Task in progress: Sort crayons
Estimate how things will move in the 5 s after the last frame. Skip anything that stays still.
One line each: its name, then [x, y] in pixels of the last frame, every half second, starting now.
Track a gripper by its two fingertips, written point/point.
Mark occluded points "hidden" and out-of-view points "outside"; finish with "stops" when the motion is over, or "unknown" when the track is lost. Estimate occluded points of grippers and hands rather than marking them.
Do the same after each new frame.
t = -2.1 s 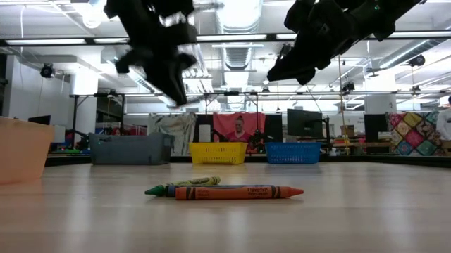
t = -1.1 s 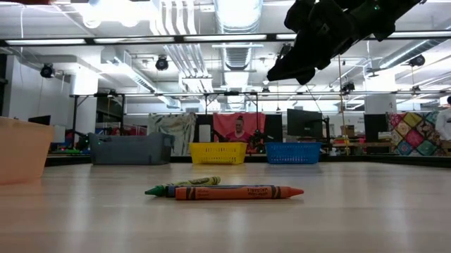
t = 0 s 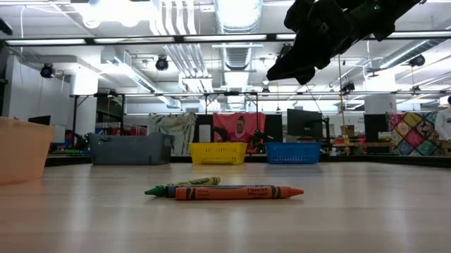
green crayon: [183, 186] [183, 186] [183, 186] [183, 186] [183, 186] [183, 186] [183, 186] [183, 186] [183, 186] [177, 186] [167, 184]
robot's left gripper: outside outside outside [121, 46]/[121, 45] [140, 42]/[139, 42] [141, 31]/[141, 31] [145, 23]/[146, 24] stops
robot's right gripper: [270, 75]/[270, 77] [270, 75]/[269, 77] [270, 74]/[269, 77] [266, 50]/[264, 53] [246, 63]/[245, 66] [224, 104]/[221, 106] [225, 148]/[221, 149] [209, 150]/[207, 151] [213, 159]/[203, 161] [205, 186]/[196, 185] [205, 221]/[204, 220]

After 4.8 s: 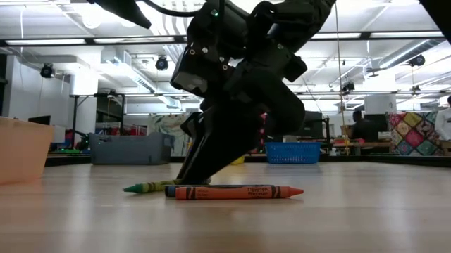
green crayon: [168, 186] [166, 183] [190, 132] [221, 122] [221, 131] hidden hidden hidden hidden hidden hidden
robot's left gripper: [148, 24]/[149, 25] [148, 24]/[149, 25] [148, 23]/[149, 24] [148, 24]/[149, 24] [148, 24]/[150, 24] [149, 23]/[150, 24] [152, 28]/[152, 28] [161, 20]/[160, 18] [166, 12]/[161, 2] [191, 76]/[185, 68] [208, 126]/[204, 124]
robot's right gripper: [204, 211]/[198, 209] [197, 192]/[197, 192] [208, 133]/[208, 133] [229, 121]/[229, 121] [226, 133]/[227, 133] [227, 135]/[230, 135] [234, 99]/[236, 104] [270, 62]/[270, 68] [302, 8]/[300, 19] outside outside

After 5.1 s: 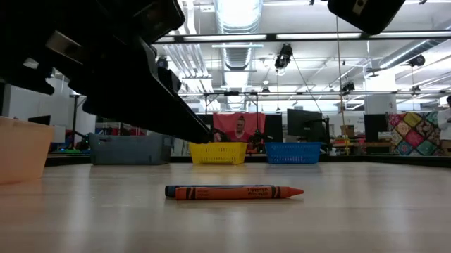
blue crayon: [224, 191] [225, 191] [228, 192] [230, 195] [233, 197] [233, 196] [228, 190] [216, 170] [202, 143] [189, 115] [153, 100]
orange crayon: [239, 193] [239, 193] [240, 194] [244, 199] [244, 200] [245, 199] [244, 197] [243, 196] stops
robot's left gripper: [209, 135]/[205, 134] [216, 164]/[213, 168] [216, 175]/[215, 182] [217, 163]/[216, 168] [212, 175]/[204, 177] [207, 176]/[199, 180] [205, 159]/[197, 161] [207, 183]/[203, 190] [208, 185]/[208, 186] [191, 118]/[191, 118] [142, 93]/[142, 93]
robot's right gripper: outside [323, 9]/[320, 21] [317, 17]/[314, 27] [312, 15]/[310, 25] [296, 115]/[295, 117] [263, 165]/[262, 163] [248, 182]/[249, 180] [243, 183]/[244, 181] [239, 154]/[240, 153] [256, 57]/[257, 60] [276, 35]/[276, 37]

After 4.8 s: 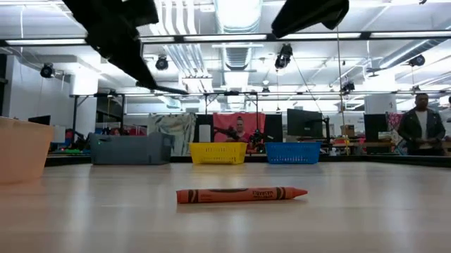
blue crayon: [163, 89] [140, 116] [137, 134] hidden hidden hidden hidden hidden hidden hidden hidden
robot's left gripper: [157, 87]/[157, 87] [132, 109]/[132, 109] [135, 133]/[135, 133] [135, 130]/[136, 131] [158, 96]/[160, 96] [175, 44]/[176, 40] [169, 6]/outside outside outside stops
robot's right gripper: [278, 35]/[278, 38] [276, 61]/[276, 61] [272, 74]/[272, 74] [273, 74]/[273, 75] [268, 71]/[268, 72] [255, 41]/[255, 44] outside outside [254, 12]/[252, 22] [268, 113]/[266, 115] [271, 162]/[265, 160]

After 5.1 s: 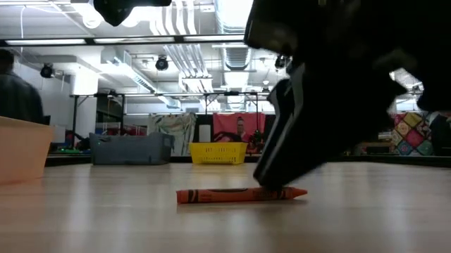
orange crayon: [241, 195] [242, 194] hidden hidden hidden hidden hidden hidden [14, 27] hidden hidden
robot's left gripper: [169, 0]/outside outside outside outside outside outside outside outside [30, 39]/[30, 38] outside outside
robot's right gripper: [272, 179]/[266, 174] [268, 207]/[267, 205] [250, 156]/[250, 156] outside outside outside outside outside outside stops

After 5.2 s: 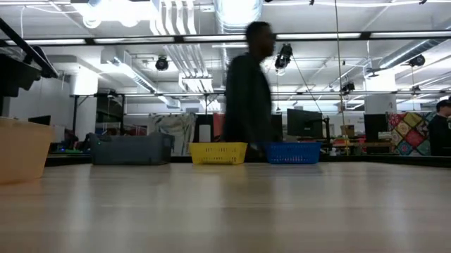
robot's left gripper: outside outside [41, 31]/[26, 26] outside [135, 22]/[132, 20] [129, 33]/[128, 32] [129, 49]/[127, 48] [128, 45]/[127, 44] [123, 78]/[122, 77] [127, 88]/[126, 87] [128, 89]/[128, 88]
robot's right gripper: outside outside outside outside [255, 32]/[255, 34] [303, 40]/[303, 42] [332, 38]/[330, 40] [354, 37]/[353, 40] [351, 71]/[349, 73] stops

